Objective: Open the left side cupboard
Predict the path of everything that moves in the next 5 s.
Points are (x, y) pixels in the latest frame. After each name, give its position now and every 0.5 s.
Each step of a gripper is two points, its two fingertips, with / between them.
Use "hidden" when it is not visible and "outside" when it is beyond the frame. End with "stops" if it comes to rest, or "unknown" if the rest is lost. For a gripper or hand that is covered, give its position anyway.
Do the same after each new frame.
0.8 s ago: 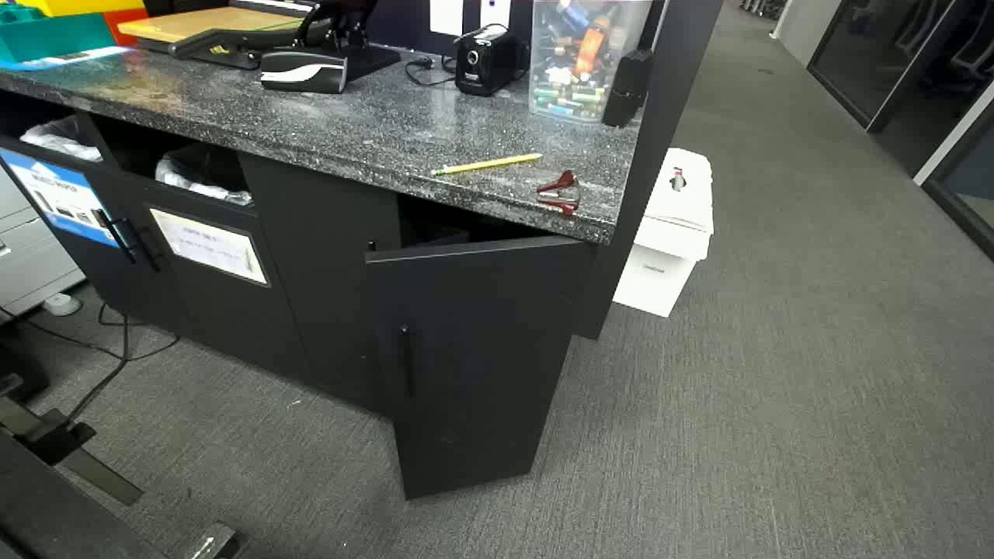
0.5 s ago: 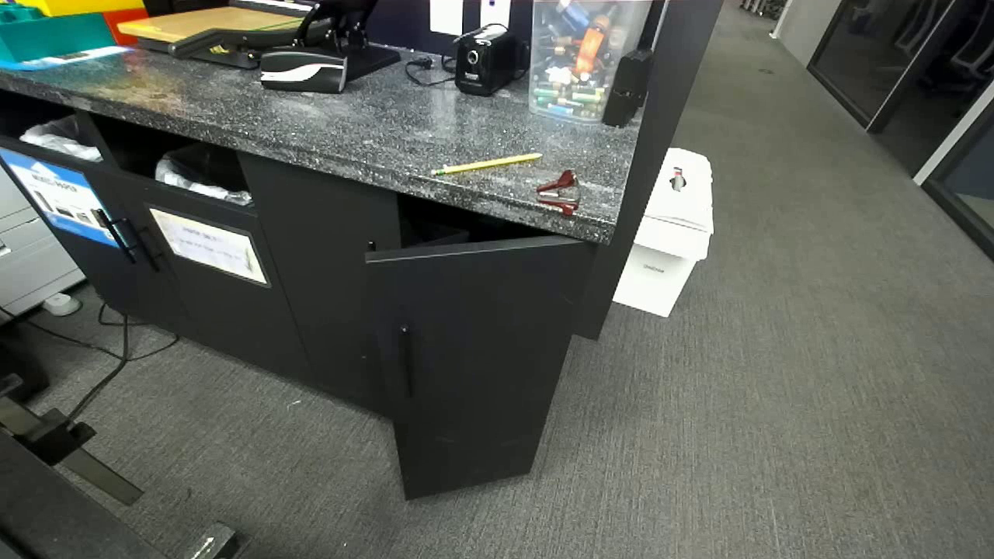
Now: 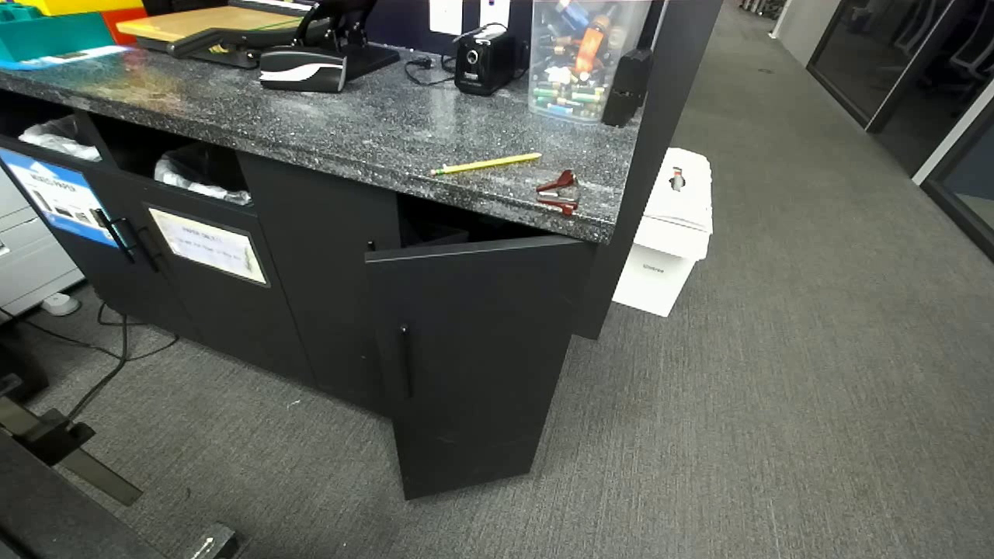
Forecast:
black cupboard door with lock: (334, 287) (334, 287) (334, 287) (334, 287) (334, 287) (334, 287) (334, 287) (332, 289) (326, 295) (318, 302) (310, 309)
gripper: outside (303, 193)/(252, 177) (352, 232)/(308, 217) (374, 300)/(333, 288) (388, 295)/(347, 292) (392, 276)/(353, 275) (392, 279)/(362, 278) (381, 287)/(372, 287) (346, 314)/(337, 312) (189, 365)/(180, 363) (94, 341)/(79, 334)

